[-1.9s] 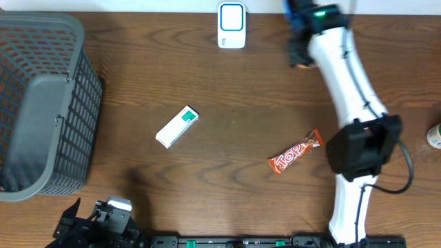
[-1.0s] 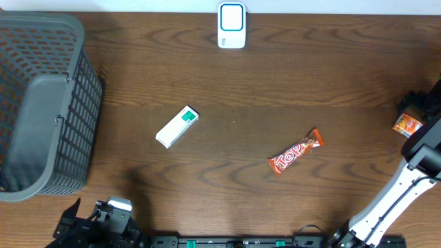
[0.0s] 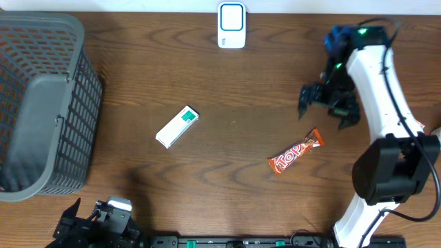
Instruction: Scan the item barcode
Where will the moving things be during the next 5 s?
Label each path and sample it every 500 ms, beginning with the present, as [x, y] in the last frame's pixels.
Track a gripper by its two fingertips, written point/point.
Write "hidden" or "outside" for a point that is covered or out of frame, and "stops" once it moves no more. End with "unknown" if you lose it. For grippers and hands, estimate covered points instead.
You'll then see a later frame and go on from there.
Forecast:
red candy bar: [296, 151] [296, 151] [297, 156] [293, 156] [267, 145] [239, 134] [235, 135] [234, 135] [231, 136] [231, 140] [231, 141]
robot's right gripper: [300, 120]/[335, 129] [295, 151]/[317, 158] [292, 151]/[314, 161] [300, 151]/[304, 153] [264, 126]/[265, 127] [239, 126]/[242, 114] [239, 133]/[250, 126] [241, 148]/[252, 143] [241, 152]/[241, 152] [249, 152]/[249, 152] [245, 145]/[267, 135]

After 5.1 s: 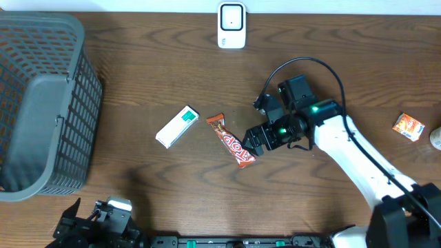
red candy bar: [231, 141] [231, 141] [231, 141] [230, 143] [259, 141] [271, 144] [271, 144] [271, 144] [271, 144] [256, 153] [239, 153]
robot's right gripper: [242, 145]/[267, 135] [238, 155]/[253, 150] [235, 157]/[244, 154] [241, 160]/[241, 160] [271, 150]/[271, 150] [251, 167]/[252, 166] [238, 141]/[264, 129] [239, 131]/[261, 119] [251, 126]/[268, 117] [253, 127]/[253, 127] [206, 148]/[206, 148]

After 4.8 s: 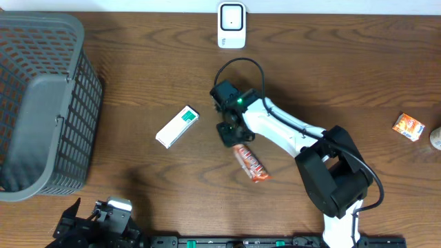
red candy bar: [247, 158] [227, 147] [209, 138] [205, 132] [174, 152] [183, 146] [192, 141] [196, 157] [197, 163] stops
robot's right gripper: [230, 140]/[230, 140] [196, 144]/[196, 144] [194, 126]/[194, 126] [191, 123]/[191, 123] [158, 146]/[158, 146] [150, 159]/[150, 159] [178, 129]/[177, 128] [183, 141]/[178, 131] [209, 116]/[203, 108] [192, 98]/[187, 93] [167, 71]/[169, 83]

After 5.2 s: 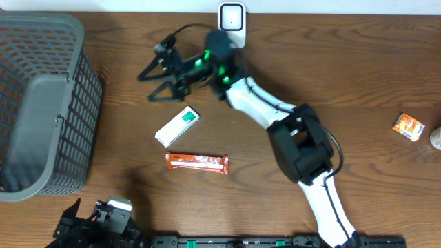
red candy bar: [197, 163] [197, 163] [197, 163] [197, 163] [197, 163] [197, 165] [196, 169] [190, 155] [188, 120] [206, 110] [214, 107]
robot's right gripper: [139, 82]/[148, 100] [151, 121]/[176, 122] [180, 153]/[195, 124] [189, 173]/[194, 142] [186, 166]/[189, 145] [191, 172]/[194, 155] [193, 169]/[193, 168] [183, 150]/[184, 149] [185, 108]/[186, 108] [205, 110]/[206, 110] [213, 104]/[214, 104]

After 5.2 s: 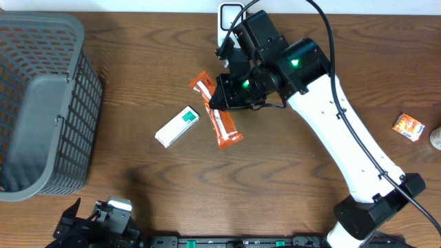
red candy bar: [216, 110] [218, 106] hidden hidden hidden [213, 11] [220, 9] [236, 7] [253, 6] hidden [408, 103]
robot's right gripper: [212, 105]/[213, 105] [216, 97]/[217, 97] [236, 19]/[238, 19] [221, 7]/[222, 6] [211, 8]/[212, 7] outside [210, 15]/[210, 14] [211, 19]/[211, 18] [238, 2]/[238, 1] [334, 50]/[335, 49] [411, 101]/[415, 101]

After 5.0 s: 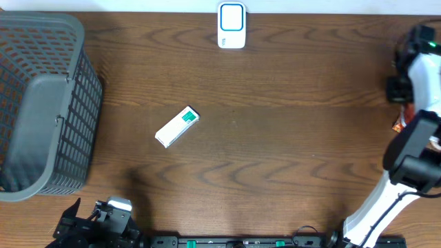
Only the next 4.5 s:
red candy bar: [408, 103] [417, 133] stops
white and green box: [177, 127] [177, 127] [177, 127] [177, 127] [177, 127] [177, 127] [177, 127] [177, 127] [180, 131] [184, 135]
robot's right gripper: [411, 101]/[415, 101] [411, 96]/outside [289, 71]/[316, 77] [206, 106]/[234, 117] [195, 96]/[221, 118] [172, 97]/[199, 116] [173, 103]/[199, 121] [173, 108]/[198, 125] [178, 119]/[192, 129] [185, 125]/[194, 130]

